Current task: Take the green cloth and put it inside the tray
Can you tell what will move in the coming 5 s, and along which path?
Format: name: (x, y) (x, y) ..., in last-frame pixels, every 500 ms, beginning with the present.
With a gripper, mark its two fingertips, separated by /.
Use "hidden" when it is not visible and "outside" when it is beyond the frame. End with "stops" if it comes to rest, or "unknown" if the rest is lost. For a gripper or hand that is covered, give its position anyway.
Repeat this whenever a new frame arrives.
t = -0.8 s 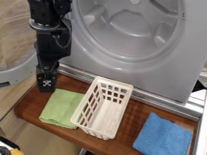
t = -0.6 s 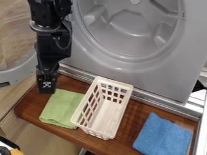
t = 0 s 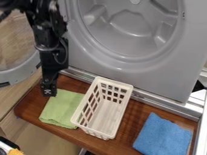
green cloth: (63, 108) (63, 108) (63, 108) (63, 108) (61, 107) (56, 105) (53, 96) (56, 81) (70, 80) (91, 93) (95, 99)
black robot gripper: (49, 96)/(50, 81) (62, 102)/(61, 89) (71, 108)/(69, 96) (71, 111)/(69, 100) (71, 110)/(70, 106) (65, 106)/(64, 102) (62, 96)/(61, 93) (65, 81)/(64, 77) (80, 78)/(79, 74) (102, 91)/(100, 88) (106, 98)/(105, 95)

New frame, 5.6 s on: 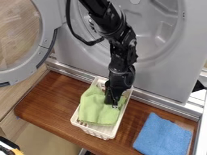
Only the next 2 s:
black robot gripper: (112, 107)/(110, 103) (111, 107)/(108, 96) (108, 100)/(105, 84) (98, 89)/(94, 72) (84, 81)/(78, 65)

